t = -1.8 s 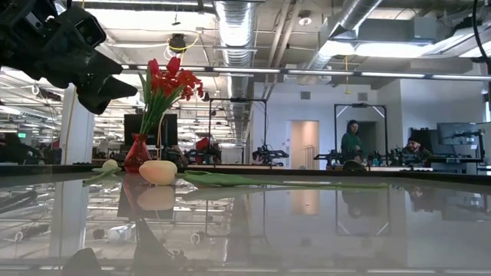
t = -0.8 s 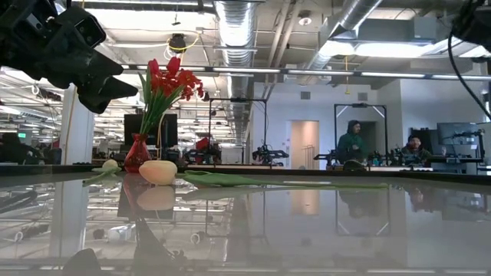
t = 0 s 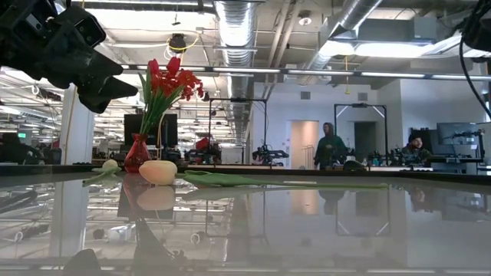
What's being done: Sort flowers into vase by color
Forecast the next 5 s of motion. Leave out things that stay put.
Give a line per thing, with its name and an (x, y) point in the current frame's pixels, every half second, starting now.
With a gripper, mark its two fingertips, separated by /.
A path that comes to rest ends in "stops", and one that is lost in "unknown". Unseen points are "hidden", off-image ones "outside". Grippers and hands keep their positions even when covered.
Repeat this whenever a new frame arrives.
peach tulip: (253, 180) (253, 180) (253, 180) (253, 180) (253, 180) (253, 180) (253, 180) (254, 180) (257, 181) (259, 182) (270, 183)
robot's left gripper: (135, 89)/(121, 71) (135, 89)/(121, 71) (134, 93)/(120, 76) (134, 93)/(119, 76) (134, 93)/(120, 76) (134, 95)/(120, 78) (132, 122)/(121, 109) (127, 127)/(108, 114) (128, 120)/(107, 109) stops
robot's right gripper: outside outside outside outside (484, 83)/outside (392, 68)/(403, 80) (322, 100)/(332, 105) (292, 158)/(299, 158) (300, 185)/(303, 182) (285, 146)/(289, 148) (286, 189)/(289, 186)

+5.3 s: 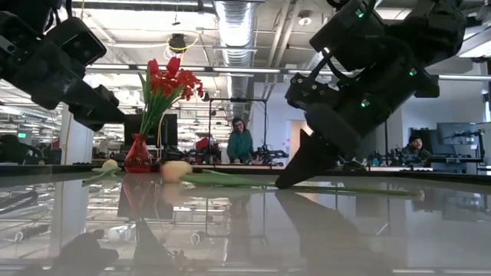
peach tulip: (276, 184) (261, 104) (257, 58) (258, 28) (264, 14) (262, 23) (245, 46) hidden hidden hidden hidden
robot's left gripper: (124, 117)/(102, 102) (134, 58)/(104, 36) (194, 35)/(175, 9) (242, 37)/(241, 12) (268, 14)/outside (272, 10)/(272, 9) (242, 37)/(242, 37) outside outside outside outside
robot's right gripper: (294, 205)/(294, 204) (268, 109)/(268, 109) (232, 28)/(232, 28) outside outside outside (253, 10)/(255, 24) (364, 88)/(371, 89) (382, 108)/(389, 109) (394, 115)/(398, 114) (397, 115)/(400, 113)

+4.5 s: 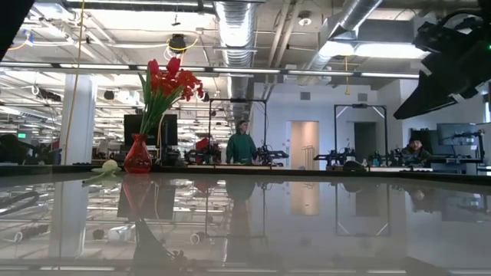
robot's right gripper: (394, 115)/(398, 114) (397, 115)/(400, 113) (405, 123)/(405, 120) (405, 123)/(405, 120) (404, 123)/(404, 120) (406, 125)/(406, 122) (404, 119)/(404, 117) (446, 130)/(447, 130) outside outside outside

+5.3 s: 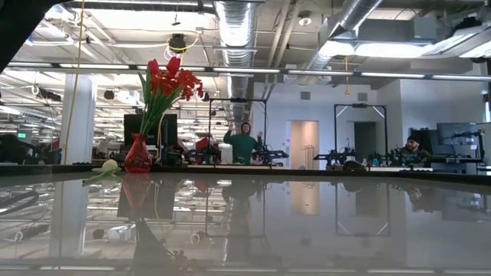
robot's left gripper: outside outside outside outside outside outside outside outside outside (124, 53)/(134, 52) (96, 134)/(111, 132)

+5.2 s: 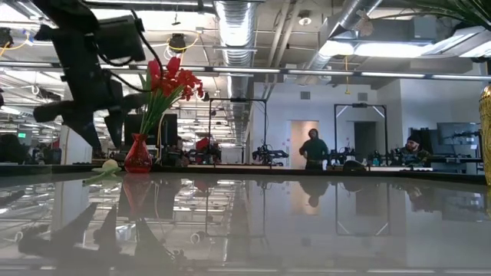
peach tulip: hidden hidden hidden hidden hidden hidden hidden (443, 34) (378, 42) stops
white tulip: (104, 172) (107, 172) (113, 170) (131, 148) (174, 74) (219, 25) hidden hidden hidden hidden hidden
yellow glass vase: (488, 135) (488, 135) (488, 135) (488, 135) (488, 135) (488, 135) (484, 132) (448, 132) (390, 138) stops
robot's left gripper: (102, 149)/(118, 147) (98, 177)/(114, 178) (103, 179)/(104, 179) (115, 154)/(116, 154) (199, 71)/(199, 71) outside outside outside outside outside outside
robot's right gripper: outside outside outside outside outside outside outside outside (476, 101)/(474, 102) (464, 31)/(462, 33) outside

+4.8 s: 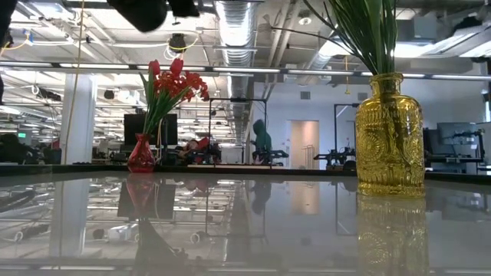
white tulip: hidden hidden hidden hidden hidden hidden hidden (427, 12) (438, 15) stops
robot's left gripper: outside outside outside outside outside outside outside (292, 92)/(289, 85) (329, 94)/(323, 85) (370, 94)/(376, 77) (388, 91)/(396, 74)

